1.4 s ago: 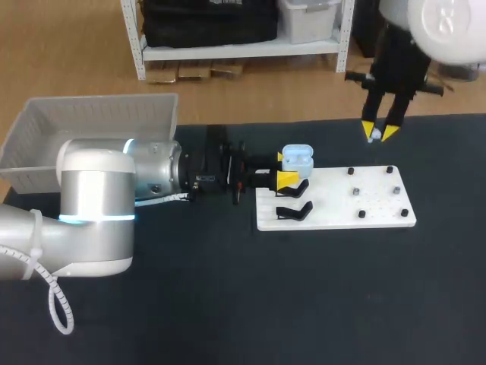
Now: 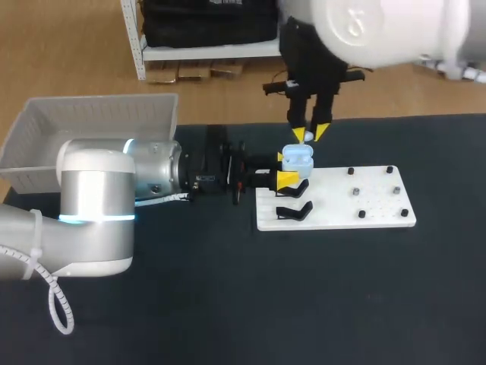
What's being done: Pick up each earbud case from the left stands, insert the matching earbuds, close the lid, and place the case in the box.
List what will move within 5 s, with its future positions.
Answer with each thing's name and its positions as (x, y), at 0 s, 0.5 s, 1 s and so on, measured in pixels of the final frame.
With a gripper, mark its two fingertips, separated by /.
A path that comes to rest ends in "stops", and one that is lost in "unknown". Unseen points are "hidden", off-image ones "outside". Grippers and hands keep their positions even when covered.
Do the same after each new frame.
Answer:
light blue earbud: (308, 137) (298, 141) (291, 150) (294, 153) (294, 153) (294, 153) (293, 153) (292, 154) (292, 157) stops
robot's right gripper: (304, 140)/(314, 139) (295, 145)/(304, 143) (288, 153)/(297, 150) (290, 156)/(300, 154) (291, 156)/(300, 154) (290, 156)/(300, 153) (289, 155)/(299, 153) (289, 157)/(298, 155) (289, 160)/(298, 157) (274, 157)/(310, 149) (299, 127)/(351, 129)

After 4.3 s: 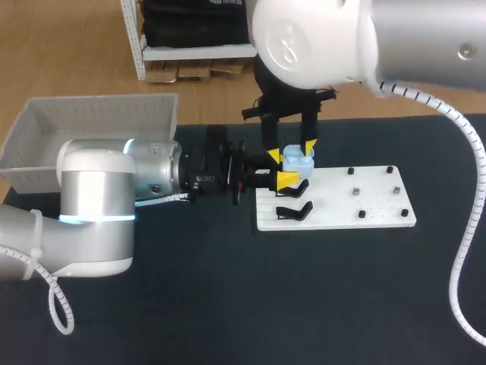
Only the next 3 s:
light blue earbud case: (298, 162) (298, 162) (298, 162) (298, 164) (270, 144) (211, 112) (133, 84)
robot's left gripper: (298, 166)/(298, 175) (298, 165)/(298, 174) (298, 165)/(298, 174) (298, 165)/(298, 174) (285, 155)/(286, 164) (200, 93)/(203, 102) (127, 88)/(133, 95)
robot's right gripper: (282, 161)/(304, 155) (284, 133)/(336, 130) (309, 140)/(359, 144) (306, 151)/(357, 155) (321, 116)/(375, 123) (326, 120)/(380, 128) (326, 120)/(380, 128)

